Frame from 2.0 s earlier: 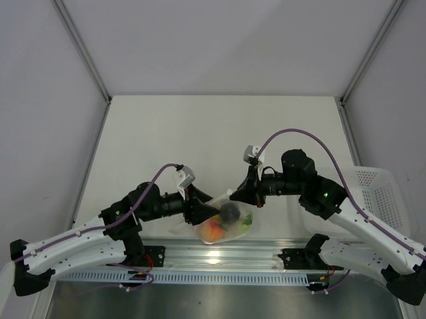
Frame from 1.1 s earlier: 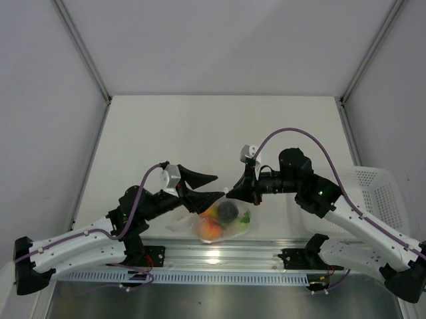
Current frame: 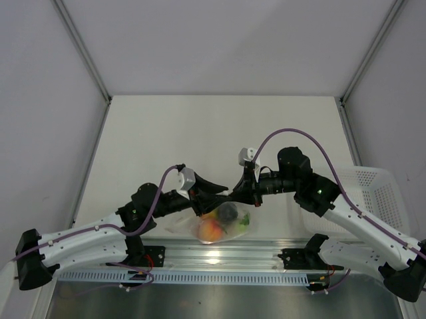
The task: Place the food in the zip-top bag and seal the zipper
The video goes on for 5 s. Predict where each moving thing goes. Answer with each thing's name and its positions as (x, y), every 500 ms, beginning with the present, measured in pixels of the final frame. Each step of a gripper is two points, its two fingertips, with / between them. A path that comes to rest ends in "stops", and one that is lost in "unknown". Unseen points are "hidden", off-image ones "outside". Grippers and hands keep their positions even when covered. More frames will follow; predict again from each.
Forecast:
clear zip-top bag filled with food: (216, 220) (216, 219) (215, 202) (211, 175) (210, 166) (210, 166) (212, 165) (213, 165) (214, 164) (216, 162) (220, 159)
robot's left gripper: (228, 188)/(231, 196) (227, 189)/(228, 191) (224, 176)/(224, 177) (221, 139)/(222, 139) (219, 135)/(226, 145) (214, 134)/(220, 142) (212, 135)/(214, 138) (213, 137)/(213, 138) (211, 137)/(212, 137) (208, 137)/(208, 137) (207, 140)/(207, 141)
robot's right gripper: (225, 199)/(225, 199) (224, 197)/(224, 197) (222, 180)/(222, 180) (215, 144)/(215, 144) (212, 142)/(212, 142) (212, 142)/(212, 142) (212, 143)/(212, 143) (212, 143)/(212, 143) (215, 138)/(215, 138) (220, 135)/(220, 135) (231, 130)/(231, 130)

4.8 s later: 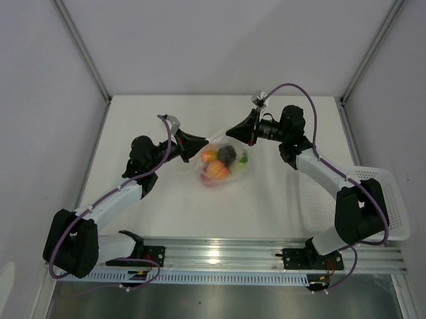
clear zip-top bag filled with food: (219, 160) (220, 158) (218, 161) (215, 164) (215, 166) (215, 166) (223, 163) (232, 158) stops
robot's right gripper: (227, 132)/(227, 132) (236, 127)/(236, 127) (237, 132)/(239, 127) (231, 139)/(232, 131) (223, 141)/(223, 139) (224, 139)/(224, 139) (236, 133)/(236, 133) (249, 129)/(249, 129) stops

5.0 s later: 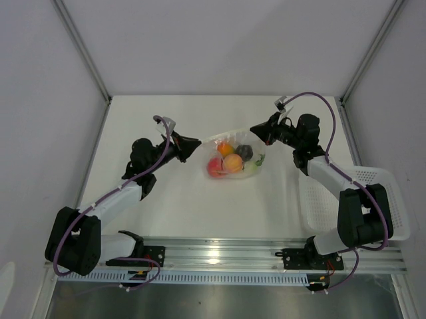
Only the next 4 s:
clear zip-top bag filled with food: (234, 156) (230, 154) (221, 148) (219, 147) stops
robot's left gripper: (199, 140)/(200, 141) (182, 133)/(199, 139) (171, 137)/(190, 137) (172, 139)/(191, 139) (173, 140)/(192, 140) (174, 140)/(193, 140) (171, 141)/(189, 140) (167, 168)/(179, 169) (173, 177)/(180, 180)
robot's right gripper: (252, 128)/(252, 128) (242, 128)/(242, 128) (235, 121)/(235, 121) (239, 129)/(239, 129) (244, 136)/(245, 136) (237, 135)/(249, 139) (236, 131)/(255, 134) (250, 170)/(271, 172) (258, 194)/(275, 196)

